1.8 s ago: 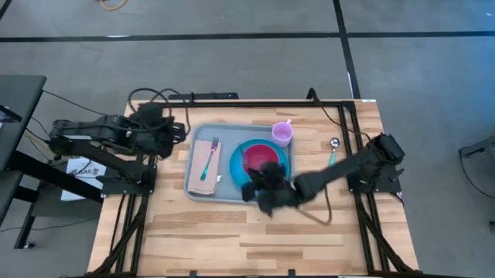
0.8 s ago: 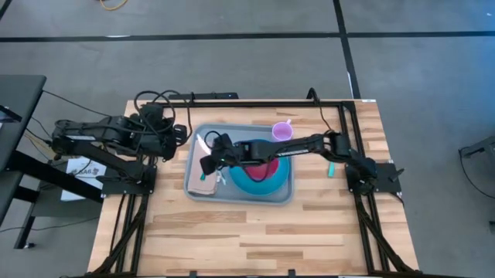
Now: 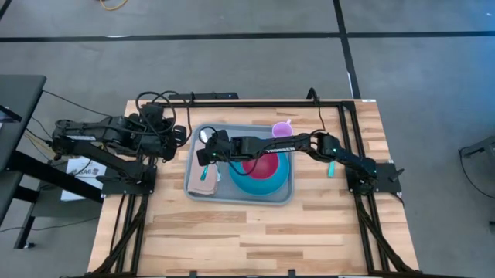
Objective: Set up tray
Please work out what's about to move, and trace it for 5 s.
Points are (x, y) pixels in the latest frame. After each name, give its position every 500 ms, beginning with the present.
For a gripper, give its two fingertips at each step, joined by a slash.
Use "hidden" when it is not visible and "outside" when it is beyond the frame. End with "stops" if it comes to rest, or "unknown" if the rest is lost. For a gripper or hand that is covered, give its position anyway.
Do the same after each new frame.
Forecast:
robot's left gripper: (173, 119)/(173, 119) (173, 119)/(173, 119) (174, 122)/(174, 122) (169, 141)/(169, 141) (190, 161)/(190, 161) (194, 179)/(194, 179) (213, 180)/(213, 180) (216, 172)/(218, 174) (210, 165)/(215, 166) (207, 162)/(212, 163) (206, 163)/(211, 164)
robot's right gripper: (209, 152)/(211, 151) (208, 153)/(211, 152) (210, 152)/(212, 150) (282, 162)/(285, 158) (303, 173)/(304, 169) (310, 168)/(312, 165) (308, 160)/(310, 157) (307, 156)/(309, 152) (308, 149)/(310, 146) stops

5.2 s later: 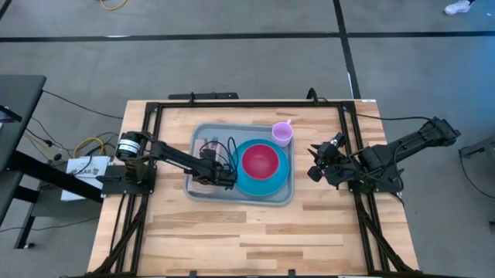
knife with patterned handle: (210, 162) (207, 163) (203, 163) stops
robot's left gripper: (207, 163)/(210, 164) (204, 160)/(205, 160) (199, 163)/(199, 163) (194, 163)/(198, 164) (208, 160)/(212, 161) (209, 156)/(212, 157) (212, 156)/(215, 157) (215, 158)/(218, 159) (217, 159)/(217, 159) (211, 159)/(211, 159) (207, 164)/(207, 164)
robot's right gripper: (308, 149)/(310, 146) (308, 149)/(310, 146) (306, 153)/(308, 149) (304, 158)/(306, 155) stops

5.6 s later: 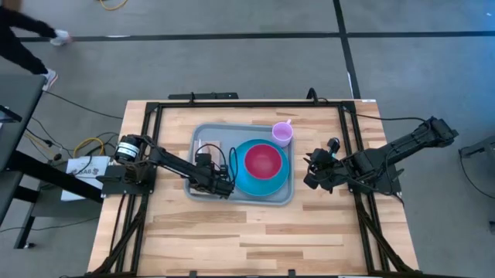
robot's left gripper: (206, 163)/(206, 163) (207, 163)/(207, 163) (206, 162)/(207, 163) (206, 160)/(208, 161) (206, 159)/(210, 160) (206, 161)/(209, 162) (209, 162)/(209, 162) (203, 162)/(203, 162) (202, 162)/(204, 162) (208, 159)/(212, 160) (216, 150)/(219, 151)

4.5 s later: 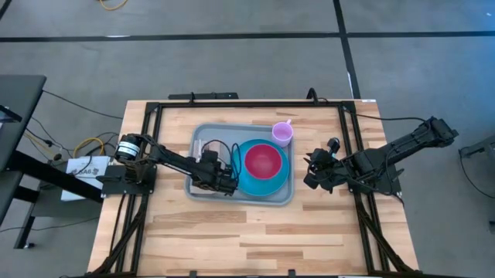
spoon with mint handle: (333, 157) (333, 157) (333, 157) (333, 157) (333, 157) (333, 157) (334, 157) (334, 154) (328, 147) (324, 149) (321, 152)
robot's left gripper: (208, 159)/(212, 160) (216, 150)/(219, 151) (203, 143)/(206, 144) (207, 135)/(210, 137) (207, 127)/(210, 128) (205, 121)/(208, 123) (206, 121)/(209, 122) (206, 121)/(209, 123) (207, 121)/(209, 123) stops
robot's right gripper: (304, 158)/(306, 155) (306, 158)/(308, 155) (327, 151)/(330, 150) (325, 148)/(329, 148) (319, 151)/(322, 151) (331, 149)/(335, 150) (333, 150)/(336, 152) (333, 148)/(336, 149) (321, 145)/(324, 147) (318, 146)/(321, 147) (317, 147)/(319, 148)

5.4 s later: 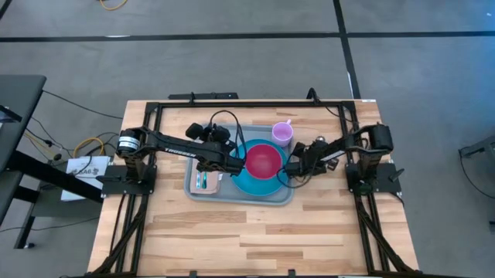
spoon with mint handle: (318, 154) (309, 169) (299, 183) (290, 197) (254, 178) (219, 158) (216, 159) stops
robot's left gripper: (211, 122)/(213, 124) (211, 121)/(213, 123) (208, 113)/(211, 115) (202, 98)/(204, 100) (194, 94)/(197, 96) (189, 89)/(191, 91) (183, 93)/(186, 96) (183, 94)/(186, 97) (187, 104)/(190, 106) (180, 120)/(183, 122) (197, 157)/(200, 159)
robot's right gripper: (315, 150)/(317, 151) (312, 163)/(314, 163) (308, 183)/(310, 183) (284, 192)/(285, 191) (231, 157)/(232, 156) (211, 148)/(213, 148) (210, 151)/(211, 150) (208, 153)/(211, 152) (210, 141)/(213, 139) (277, 109)/(280, 106) (318, 120)/(322, 118)

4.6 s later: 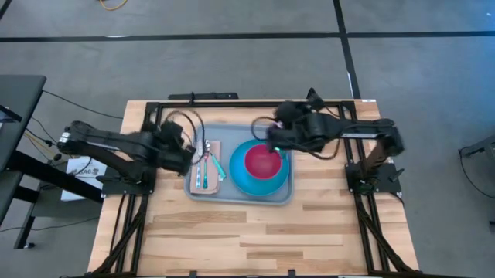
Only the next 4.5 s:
robot's left gripper: (178, 129)/(181, 131) (201, 158)/(204, 160) (208, 157)/(210, 158) (211, 152)/(214, 152) (210, 154)/(213, 154) (212, 155)/(214, 155) (211, 155)/(214, 155) (209, 155)/(212, 154) (216, 152)/(217, 152) (219, 149)/(219, 149)
robot's right gripper: (287, 105)/(290, 103) (320, 124)/(324, 123) (331, 121)/(334, 120) (334, 116)/(338, 115) stops

